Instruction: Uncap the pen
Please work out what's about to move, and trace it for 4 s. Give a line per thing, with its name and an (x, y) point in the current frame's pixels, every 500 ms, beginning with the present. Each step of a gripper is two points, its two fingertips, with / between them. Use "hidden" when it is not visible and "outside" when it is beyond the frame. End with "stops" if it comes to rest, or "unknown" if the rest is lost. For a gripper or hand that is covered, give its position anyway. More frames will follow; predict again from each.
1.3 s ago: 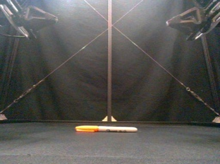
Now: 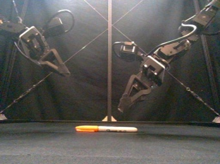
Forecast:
orange pen cap: (87, 129) (87, 128) (87, 127) (82, 110) (78, 95) (77, 88) (78, 89) (79, 85) (68, 88)
white marker pen body: (112, 129) (112, 128) (112, 127) (106, 112) (100, 97) (99, 91) (99, 91) (100, 85) (108, 87)
robot's left gripper: (63, 70)/(63, 70) (67, 81)/(63, 75) (69, 80)/(63, 74) (78, 81)/(73, 76) (79, 82)/(74, 77) (78, 84)/(73, 79) (75, 85)/(73, 83) (73, 83)/(71, 82) (64, 85)/(62, 83)
robot's right gripper: (121, 95)/(120, 100) (124, 109)/(123, 112) (122, 116)/(122, 117) (113, 96)/(113, 97) (109, 87)/(109, 88) (109, 82)/(109, 83) (109, 82)/(109, 83) (114, 78)/(114, 80) (120, 79)/(120, 80)

